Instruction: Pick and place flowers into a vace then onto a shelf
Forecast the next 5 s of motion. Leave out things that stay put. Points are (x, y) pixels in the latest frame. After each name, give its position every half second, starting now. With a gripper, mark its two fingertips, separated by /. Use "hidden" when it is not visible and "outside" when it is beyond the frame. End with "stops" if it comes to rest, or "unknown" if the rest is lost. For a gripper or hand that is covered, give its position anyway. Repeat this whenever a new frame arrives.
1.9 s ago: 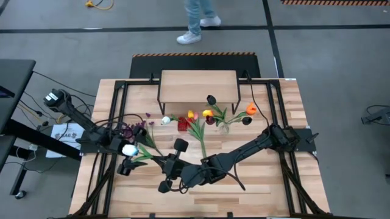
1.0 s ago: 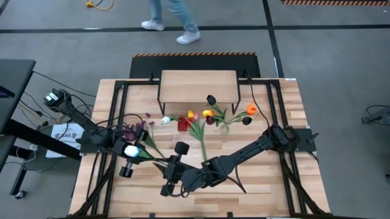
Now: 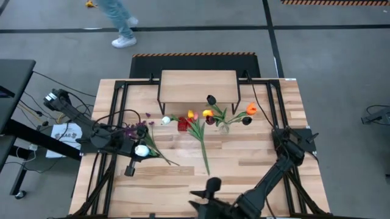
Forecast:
white tulip: (154, 155) (153, 141) (165, 127) (170, 114) (174, 106) (175, 104) (175, 102) (178, 104) (184, 109) stops
robot's left gripper: (160, 156)/(160, 156) (161, 142)/(161, 142) (171, 129)/(171, 129) (178, 116)/(178, 116) (178, 104)/(178, 104) (179, 104)/(179, 104) (179, 104)/(179, 104) (180, 103)/(180, 104) (178, 103)/(177, 108) (174, 102)/(173, 110) (172, 99)/(170, 107)
robot's right gripper: (189, 199)/(190, 191) (212, 197)/(211, 197) (223, 194)/(223, 194) (229, 176)/(229, 176) (227, 177)/(227, 177) (227, 177)/(227, 177) (227, 177)/(227, 177) (227, 177)/(227, 177) (227, 177)/(227, 177) (227, 177)/(227, 177) (227, 175)/(226, 174)

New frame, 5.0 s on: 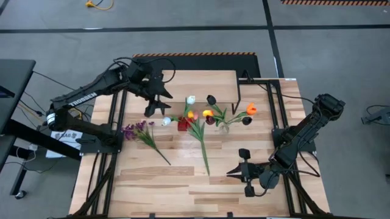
robot's left gripper: (172, 99)/(170, 107) (152, 104)/(149, 114) (141, 121)/(137, 131) (138, 125)/(133, 135) (136, 132)/(129, 141) (138, 127)/(132, 137) stops
robot's right gripper: (227, 175)/(226, 174) (211, 172)/(211, 171) (192, 175)/(192, 173) (185, 176)/(186, 173) (199, 180)/(201, 178) (204, 178)/(206, 176) (205, 165)/(207, 164) (204, 167)/(207, 165) stops

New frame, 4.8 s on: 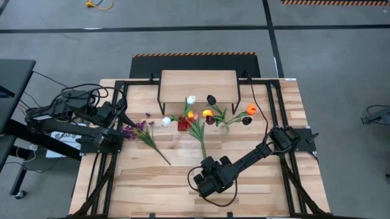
robot's right gripper: (205, 168)/(209, 166) (206, 167)/(209, 165) (207, 167)/(207, 166) (208, 168)/(208, 168) (208, 171)/(208, 171) (206, 173)/(206, 173) (204, 173)/(208, 169) stops

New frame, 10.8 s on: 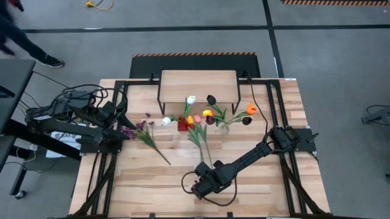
red tulip: (197, 144) (197, 145) (196, 145) (192, 147) (182, 158) (169, 165) (153, 181) (124, 156) (110, 142) (104, 136) (105, 135)
robot's left gripper: (137, 130)/(131, 138) (137, 130)/(131, 138) (137, 130)/(131, 138) (137, 129)/(131, 138) (140, 125)/(135, 134) (146, 129)/(143, 137) (141, 125)/(136, 135) (132, 131)/(124, 142) (134, 132)/(125, 143) (142, 134)/(133, 144) (138, 132)/(127, 143)
robot's right gripper: (203, 179)/(204, 178) (203, 178)/(205, 175) (206, 179)/(207, 178) (208, 179)/(208, 179) (205, 187)/(205, 187) (199, 192)/(199, 192) (194, 200)/(194, 200) (173, 171)/(173, 171) (155, 151)/(155, 151) stops

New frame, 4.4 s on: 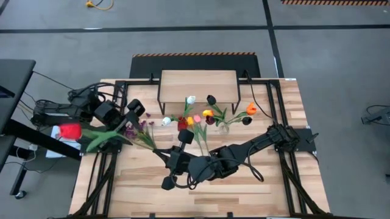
red tulip: (104, 136) (105, 135) (105, 134) (105, 133) (107, 134) (113, 134) (141, 150) (149, 185) (151, 189) (152, 186) (157, 182)
robot's left gripper: (142, 134)/(133, 144) (138, 132)/(127, 143) (137, 132)/(126, 143) (133, 131)/(123, 142) (126, 141)/(125, 141) (129, 141)/(129, 141) (157, 154)/(157, 154) (164, 186)/(164, 186) (171, 185)/(171, 185) (172, 182)/(172, 182) (176, 176)/(176, 176)
robot's right gripper: (154, 150)/(154, 150) (155, 150)/(155, 150) (155, 150)/(155, 150) (155, 149)/(155, 149) (156, 149)/(156, 149) (161, 167)/(164, 158) (178, 177)/(184, 168) (170, 186)/(173, 175) (165, 181)/(167, 170) (164, 183)/(164, 172) (161, 179)/(162, 170)

